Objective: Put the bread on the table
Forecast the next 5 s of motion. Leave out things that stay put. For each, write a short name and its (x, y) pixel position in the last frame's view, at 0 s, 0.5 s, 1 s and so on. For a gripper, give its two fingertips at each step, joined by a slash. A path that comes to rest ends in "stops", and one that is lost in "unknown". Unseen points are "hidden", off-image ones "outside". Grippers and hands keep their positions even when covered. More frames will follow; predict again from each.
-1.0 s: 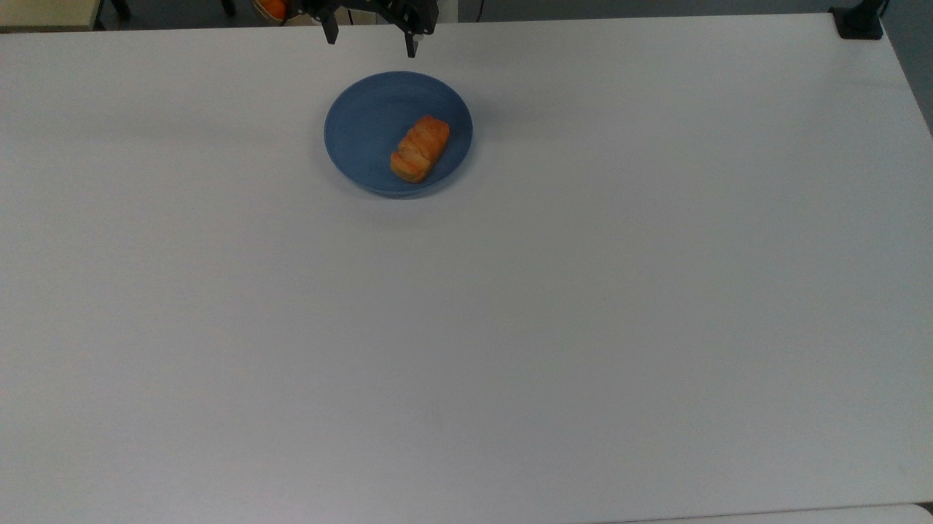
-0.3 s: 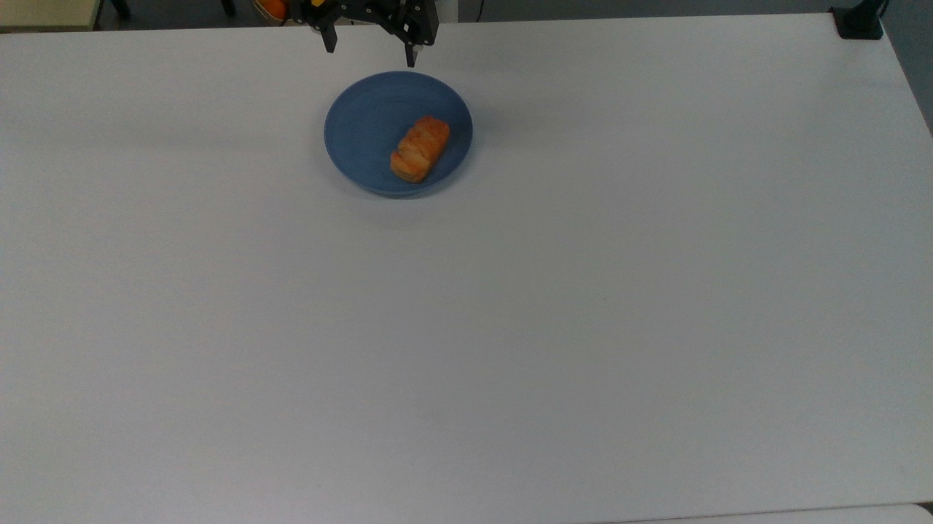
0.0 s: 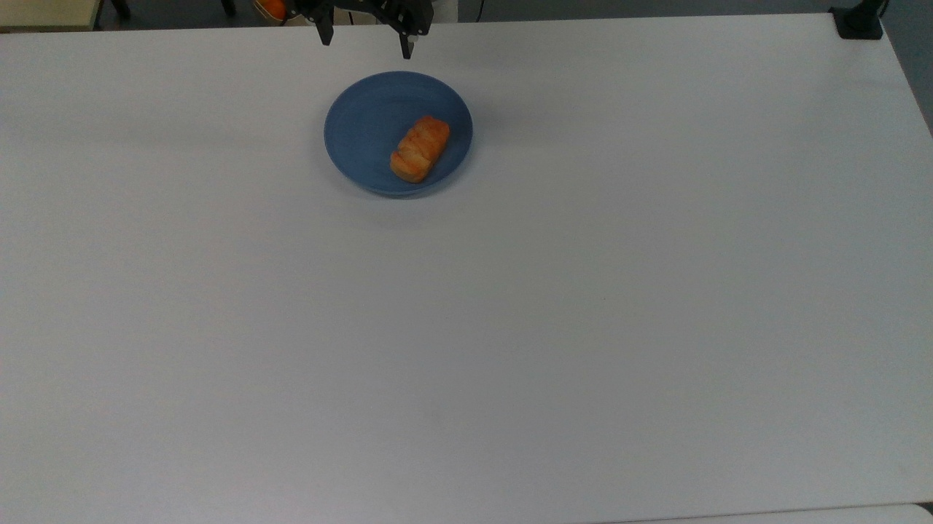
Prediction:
gripper: (330, 43)/(403, 55) (340, 22)/(412, 33) (372, 43)/(439, 54) (389, 92)/(450, 106) (394, 127)/(451, 141) (396, 143)/(449, 157) (400, 147)/(445, 160) (409, 151)/(437, 160) (418, 155)/(426, 157) (418, 151)/(425, 153) (411, 139)/(418, 141)

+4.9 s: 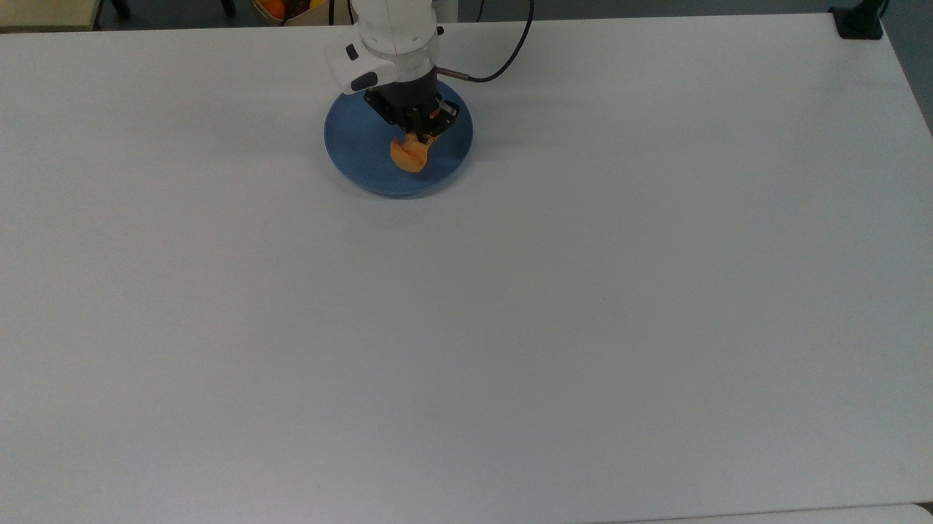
golden bread roll: (418, 138) (411, 135) (439, 137) (511, 157) (599, 187) (657, 228) (679, 252) (684, 254) (692, 258) (700, 262) (701, 262)
gripper: (415, 142)/(422, 144) (408, 139)/(415, 141) (435, 141)/(444, 143) (510, 163)/(519, 164) (604, 190)/(613, 189) (659, 237)/(667, 237) (680, 261)/(688, 260) (686, 258)/(694, 257) (668, 264)/(706, 260) (654, 264)/(718, 258) (657, 256)/(725, 251)

